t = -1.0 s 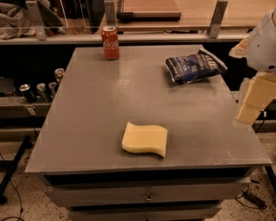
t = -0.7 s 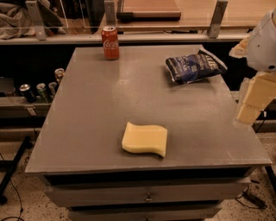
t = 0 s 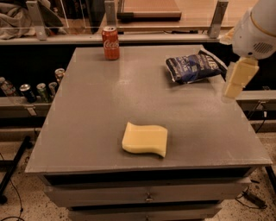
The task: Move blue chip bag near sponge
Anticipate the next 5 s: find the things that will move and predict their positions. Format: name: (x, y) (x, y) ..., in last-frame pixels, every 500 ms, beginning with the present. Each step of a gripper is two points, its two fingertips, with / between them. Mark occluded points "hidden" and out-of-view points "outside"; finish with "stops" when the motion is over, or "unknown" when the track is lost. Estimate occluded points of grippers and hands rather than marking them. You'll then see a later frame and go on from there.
robot gripper: (227, 100)/(221, 41) (219, 89)/(218, 37) (212, 84)/(218, 39) (207, 82)/(216, 46) (205, 81)/(215, 50) (202, 81)/(212, 52) (198, 81)/(208, 54) (196, 80)/(204, 58) (196, 77)/(201, 62) (198, 74)/(200, 65) (199, 70)/(200, 64)

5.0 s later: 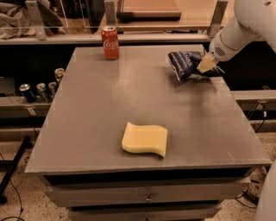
blue chip bag: (194, 65) (194, 61) (193, 53) (180, 52) (164, 57) (155, 67) (146, 77) (140, 86) (143, 92) (146, 100) (146, 100)
robot gripper: (199, 70)/(200, 64) (200, 65)/(201, 58) (199, 56)/(200, 50) (188, 55)/(188, 47) (175, 59)/(174, 51) (167, 69)/(166, 60) (158, 78)/(157, 69) (153, 87)/(152, 77) (154, 93)/(154, 83) (154, 104)/(159, 81) (156, 109)/(165, 74)

